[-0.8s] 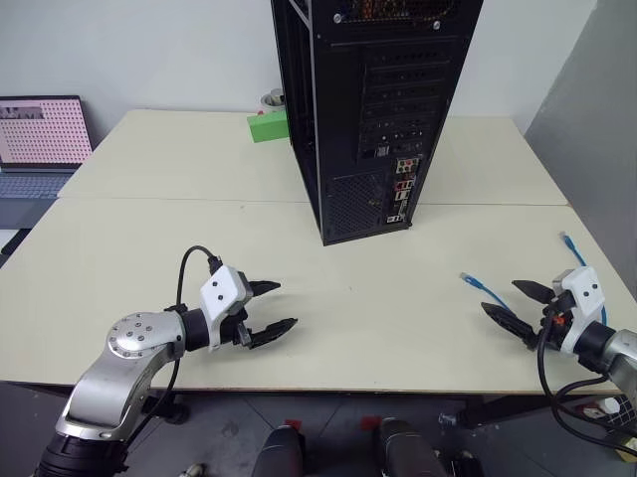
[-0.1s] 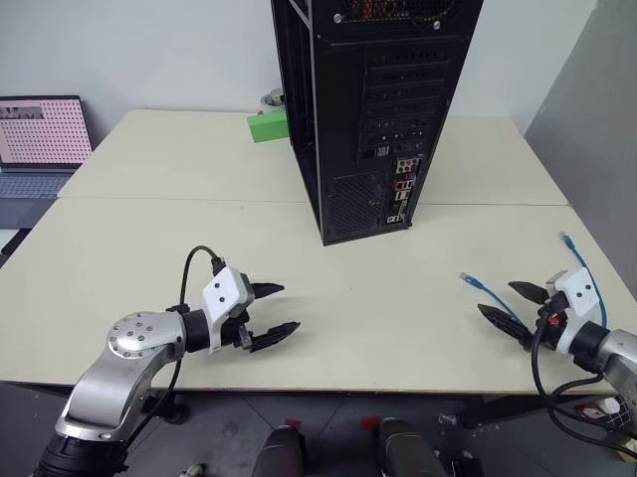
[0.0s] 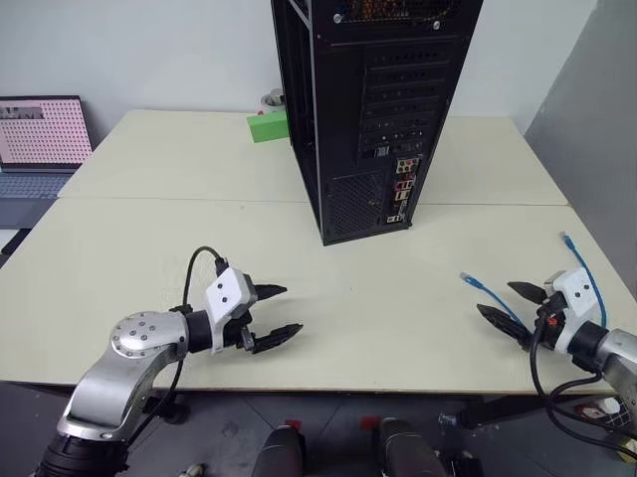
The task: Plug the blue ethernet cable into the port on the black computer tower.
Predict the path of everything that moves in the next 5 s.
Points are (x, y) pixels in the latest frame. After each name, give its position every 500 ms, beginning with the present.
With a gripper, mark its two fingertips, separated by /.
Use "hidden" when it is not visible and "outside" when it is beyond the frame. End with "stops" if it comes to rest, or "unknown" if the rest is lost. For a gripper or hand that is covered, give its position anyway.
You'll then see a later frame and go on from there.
blue ethernet cable: (553, 303) (551, 304) (550, 305) (534, 306) (494, 308) (472, 310) stops
left gripper: (288, 289)/(304, 325) (312, 289)/(325, 327) (337, 289)/(346, 330) (354, 287)/(361, 329) (364, 286)/(368, 327) (367, 294)/(369, 316) (368, 299)/(369, 308) (370, 295)/(370, 306) (372, 290)/(369, 302) (374, 285)/(368, 298) (374, 281)/(368, 300)
right gripper: (476, 304)/(507, 283) (475, 299)/(495, 285) (473, 295)/(484, 287) (454, 297)/(458, 292) (405, 301)/(407, 296) (380, 306)/(381, 300) (380, 314)/(382, 299) (379, 314)/(382, 296) (373, 308)/(377, 293) (367, 302)/(371, 291) (368, 299)/(371, 291)

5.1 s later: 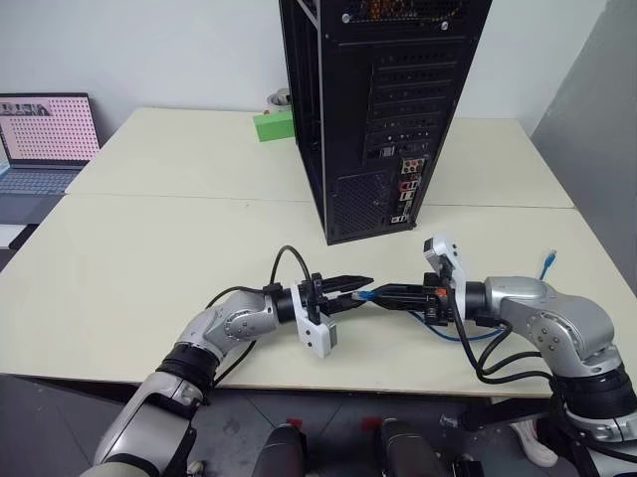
blue ethernet cable: (468, 311) (480, 288) (480, 277) (479, 268) (478, 268) (473, 267) (470, 266) (470, 265) (469, 264) stops
left gripper: (374, 279)/(368, 300) (360, 238)/(380, 268) (349, 225)/(379, 249) (340, 215)/(378, 234) (340, 215)/(378, 234) (340, 215)/(379, 234) (340, 215)/(379, 235) (340, 215)/(378, 235) (337, 214)/(375, 233) (327, 210)/(367, 228) (322, 209)/(362, 227)
right gripper: (368, 298)/(371, 291) (397, 233)/(400, 228) (404, 210)/(407, 205) (409, 192)/(412, 188) (408, 192)/(411, 188) (403, 193)/(406, 189) (401, 192)/(404, 189) (400, 191)/(403, 188) (399, 190)/(402, 187) (396, 190)/(404, 188) (393, 193)/(408, 191)

